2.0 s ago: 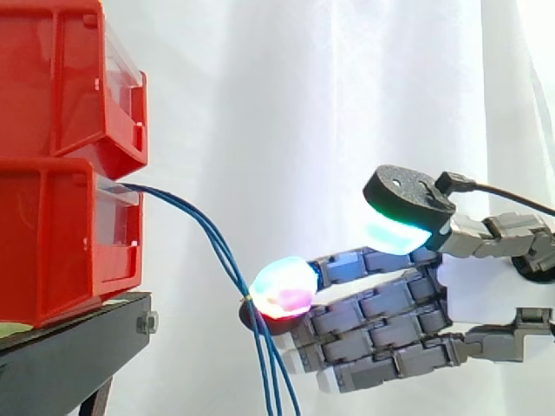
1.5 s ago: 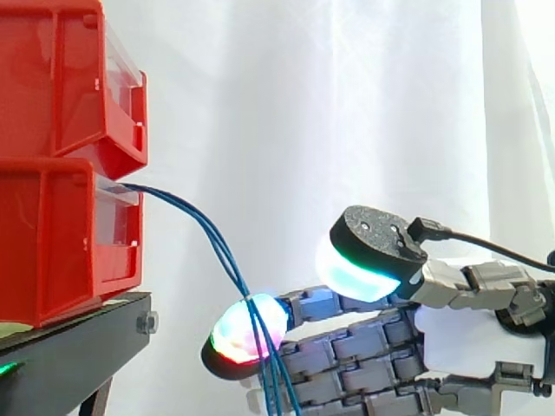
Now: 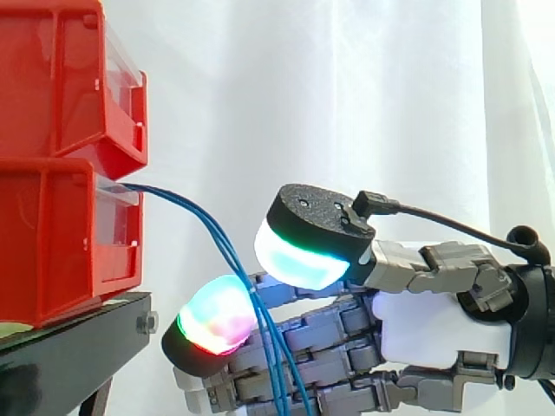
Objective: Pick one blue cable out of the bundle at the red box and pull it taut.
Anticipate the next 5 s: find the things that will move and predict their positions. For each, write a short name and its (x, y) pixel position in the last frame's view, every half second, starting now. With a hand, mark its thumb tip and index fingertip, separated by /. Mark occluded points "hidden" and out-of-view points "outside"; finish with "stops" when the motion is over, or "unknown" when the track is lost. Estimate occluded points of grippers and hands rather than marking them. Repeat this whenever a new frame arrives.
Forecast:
blue cable: (243, 270) (247, 269) (250, 268) (272, 261) (292, 254) (312, 247) (316, 245) stops
blue cable: (239, 271) (243, 270) (245, 269) (270, 259) (288, 251) (307, 243) (311, 241) stops
blue cable with yellow tie: (237, 272) (241, 270) (244, 268) (267, 261) (288, 253) (309, 246) (314, 245) stops
five-fingered robot hand: (269, 250)/(196, 321) (258, 270)/(208, 314) (258, 271)/(212, 308) (289, 270)/(248, 305) (315, 269)/(272, 294) (341, 268)/(295, 282) (347, 265)/(302, 280) (347, 261)/(305, 279) (343, 242)/(306, 279) (329, 233)/(306, 279) (334, 253)/(304, 274)

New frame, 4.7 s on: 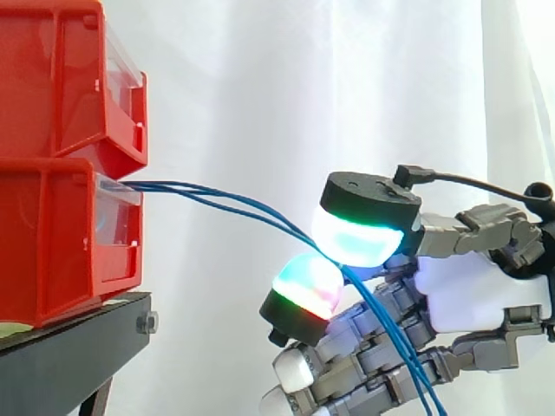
blue cable: (318, 246) (320, 243) (321, 243) (321, 243) (323, 242) (326, 238) (328, 235) (330, 232) (329, 231) stops
blue cable: (314, 243) (315, 238) (316, 238) (316, 239) (319, 239) (322, 236) (325, 232) (327, 229) (325, 227) (322, 226) (320, 225)
blue cable with yellow tie: (316, 247) (317, 242) (318, 243) (319, 243) (320, 244) (323, 239) (325, 235) (320, 234) (284, 247) (249, 260) (220, 271)
five-fingered robot hand: (323, 233)/(306, 279) (342, 266)/(302, 271) (342, 241)/(303, 270) (324, 225)/(303, 270) (324, 227)/(305, 267) (319, 217)/(304, 261) (315, 207)/(302, 254) (314, 200)/(301, 249) (323, 205)/(300, 248) (333, 210)/(298, 247) (338, 214)/(297, 246)

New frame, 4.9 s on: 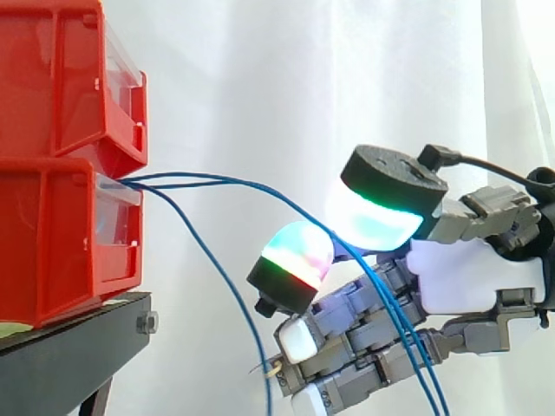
blue cable: (321, 225) (318, 226) (316, 227) (311, 225) (310, 224) (313, 222) stops
five-fingered robot hand: (340, 214)/(297, 246) (331, 212)/(297, 246) (323, 210)/(296, 246) (321, 212)/(296, 246) (333, 224)/(297, 245) (330, 214)/(294, 243) (324, 209)/(291, 239) (318, 204)/(288, 236) (312, 198)/(284, 232) (315, 187)/(285, 231) (309, 185)/(286, 231)

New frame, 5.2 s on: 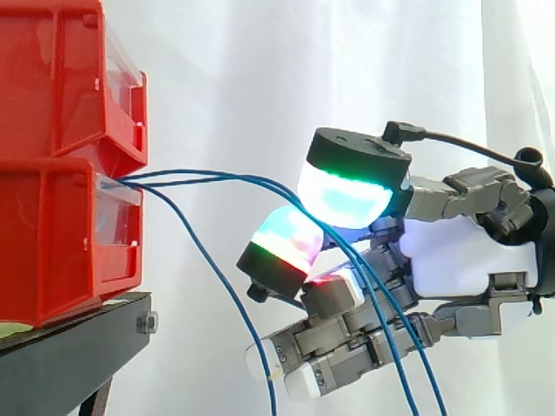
blue cable: (313, 218) (312, 218) (312, 217) (312, 215) (314, 217) (310, 214) (311, 216) (311, 216) (309, 210) (307, 204) (308, 209)
five-fingered robot hand: (309, 194)/(287, 231) (310, 195)/(286, 229) (312, 196)/(285, 228) (318, 198)/(286, 227) (312, 193)/(288, 228) (328, 208)/(286, 227) (316, 197)/(285, 227) (309, 187)/(284, 226) (322, 189)/(283, 219) (336, 190)/(283, 212) (311, 190)/(282, 215)

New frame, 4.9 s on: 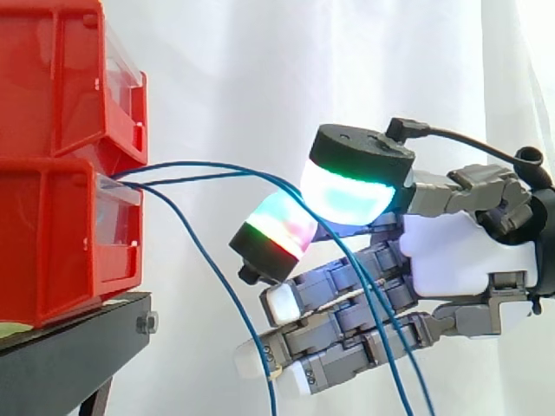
blue cable: (319, 219) (316, 216) (310, 219) (304, 226) (302, 229) (316, 224) (321, 221) (318, 222) (310, 226) stops
blue cable: (308, 209) (306, 208) (300, 211) (286, 217) (282, 220) (301, 216) (308, 213) (307, 213) (300, 218) (299, 226) (208, 263)
five-fingered robot hand: (312, 191)/(282, 215) (308, 187)/(281, 215) (305, 192)/(277, 220) (297, 196)/(269, 226) (294, 166)/(267, 229) (304, 172)/(279, 223) (306, 184)/(283, 220) (304, 186)/(281, 221) (306, 199)/(280, 231) (312, 213)/(280, 239) (326, 229)/(295, 247)

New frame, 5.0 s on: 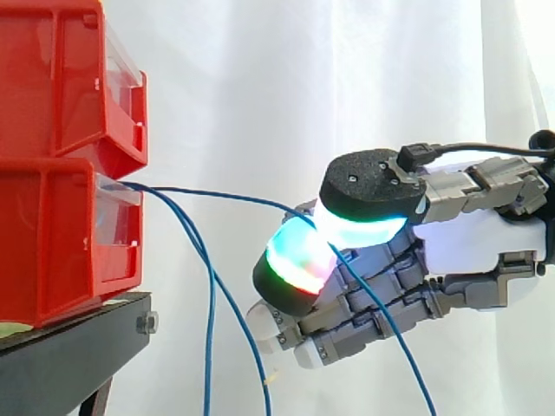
blue cable: (315, 227) (327, 218) (343, 209) (354, 208) (360, 206) (364, 205) (369, 204) (365, 201) (346, 252) stops
five-fingered robot hand: (326, 229)/(295, 247) (328, 203)/(302, 233) (328, 177)/(309, 215) (340, 178)/(323, 216) (336, 165)/(330, 214) (341, 165)/(333, 212) (346, 166)/(337, 210) (349, 172)/(337, 211) (376, 255)/(363, 288) stops

